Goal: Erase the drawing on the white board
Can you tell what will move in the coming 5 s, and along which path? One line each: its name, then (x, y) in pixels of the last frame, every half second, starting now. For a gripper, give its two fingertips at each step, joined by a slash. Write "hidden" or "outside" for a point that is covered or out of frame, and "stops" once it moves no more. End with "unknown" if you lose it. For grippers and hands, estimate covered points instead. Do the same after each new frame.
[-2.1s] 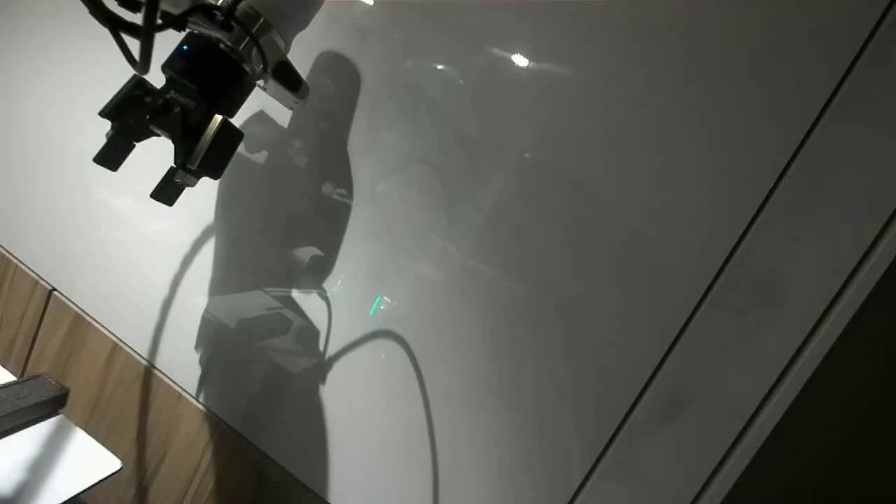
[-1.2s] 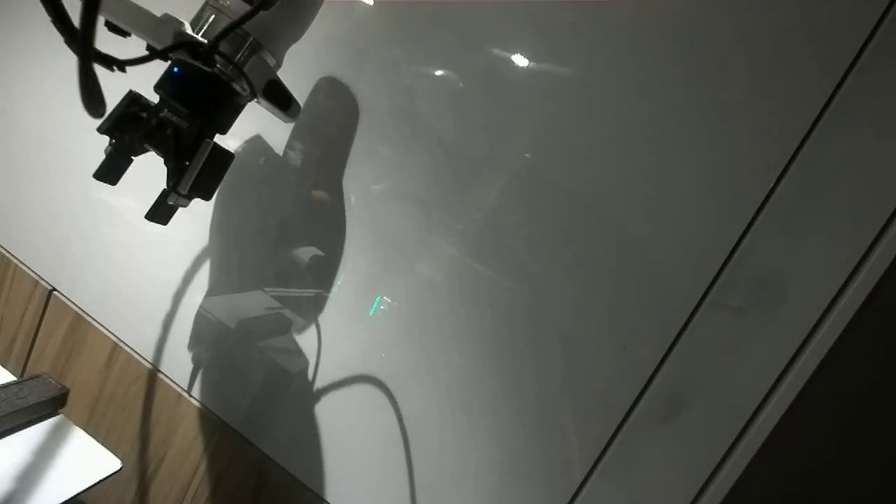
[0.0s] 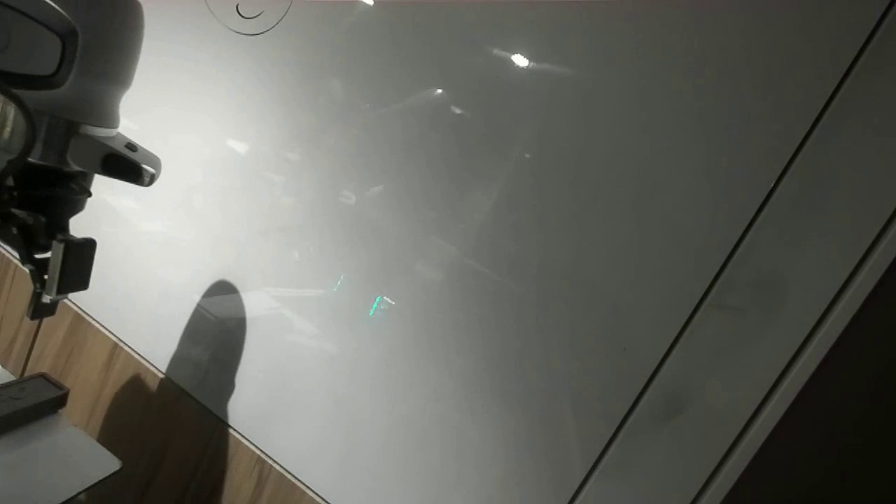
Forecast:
black whiteboard eraser: (8, 410) (8, 410) (8, 410) (8, 410) (9, 412) (13, 405) (45, 340) (106, 225) (155, 126) (182, 63) (187, 44)
gripper: (41, 316)/outside (38, 372)/outside (30, 394)/outside (45, 409)/outside (32, 424)/outside (23, 418)/outside (67, 360)/(37, 343) (149, 215)/(122, 199) (187, 128)/(159, 114) (211, 61)/(183, 47) (215, 43)/(188, 30)

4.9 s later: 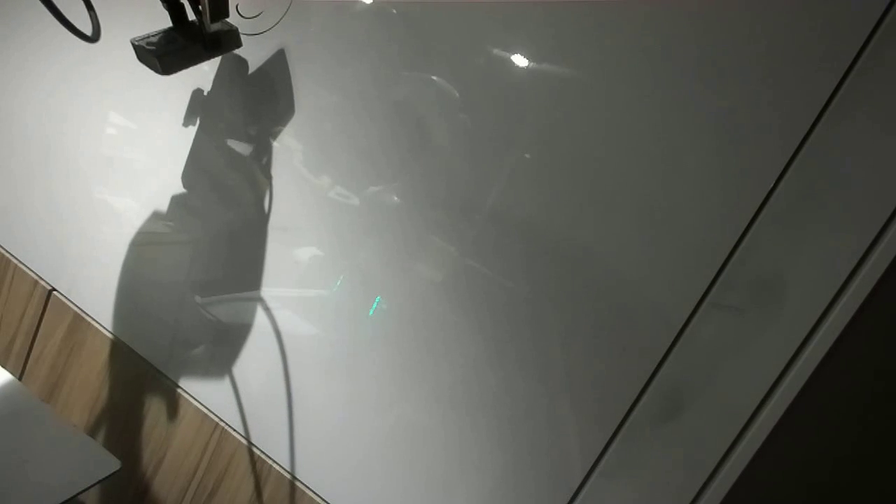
black whiteboard eraser: (186, 46) (189, 40) (195, 42) (201, 45) (244, 23) (270, 7) hidden hidden (180, 3) (199, 9) (217, 4)
gripper: (214, 48)/(187, 35) (215, 39)/(188, 27) (218, 59)/(192, 49) (225, 46)/(200, 36) (268, 7)/outside outside outside outside outside (212, 2)/outside outside

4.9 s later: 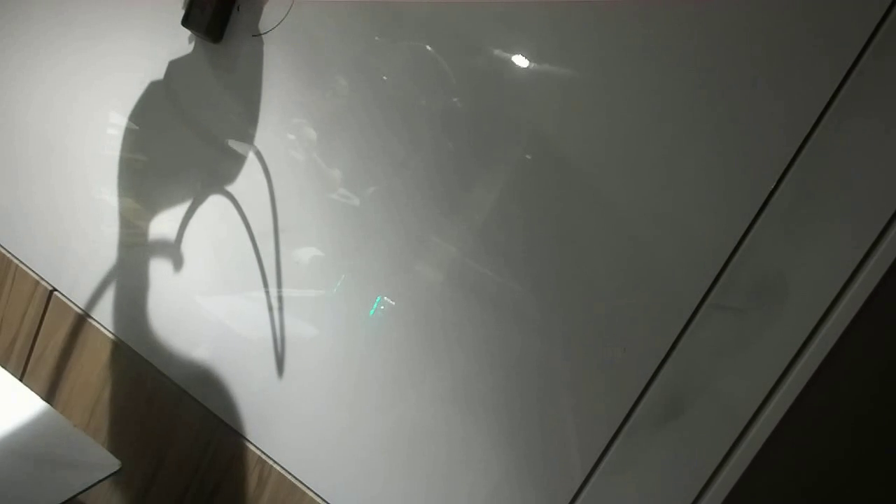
black whiteboard eraser: (213, 4) (242, 2) (246, 1) (226, 0) (199, 0) (200, 0) (228, 0) (257, 1) (279, 5) (294, 15) (298, 52)
gripper: outside outside outside outside outside outside outside outside outside outside (314, 39)/(290, 39)

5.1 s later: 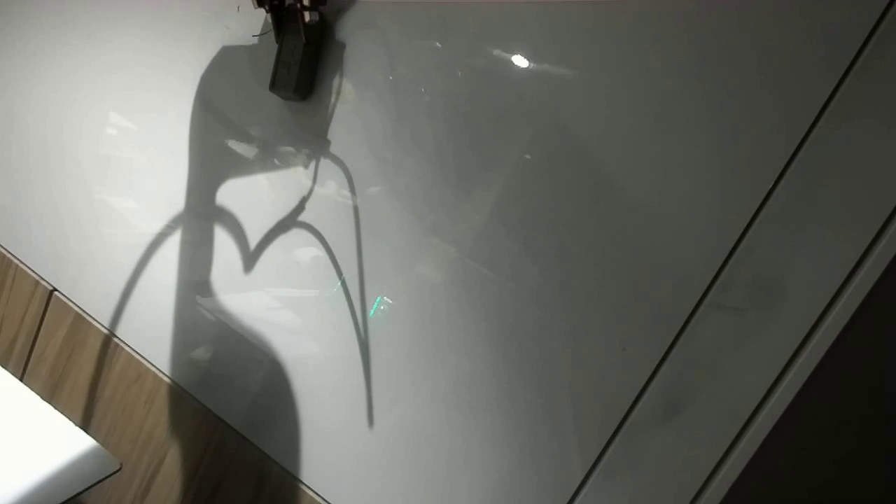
black whiteboard eraser: (298, 57) (287, 72) (267, 59) (234, 22) (204, 3) (201, 12) (193, 66) (141, 145) (62, 273) (24, 331) (12, 341)
gripper: (312, 45)/(288, 45) (301, 62)/(277, 62) (281, 47)/(257, 47) (248, 9)/(224, 8) outside outside (217, 55)/(192, 53) (167, 133)/(139, 128) (91, 269)/(63, 258) (12, 349)/outside outside

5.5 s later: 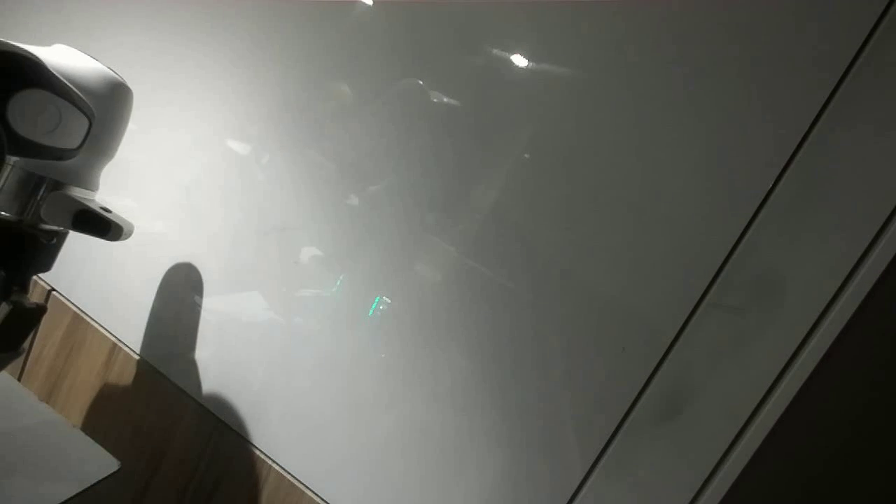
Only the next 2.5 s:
black whiteboard eraser: (1, 350) (0, 374) (4, 402) stops
gripper: outside outside (3, 378)/outside (8, 357)/outside (9, 275)/outside (5, 202)/outside

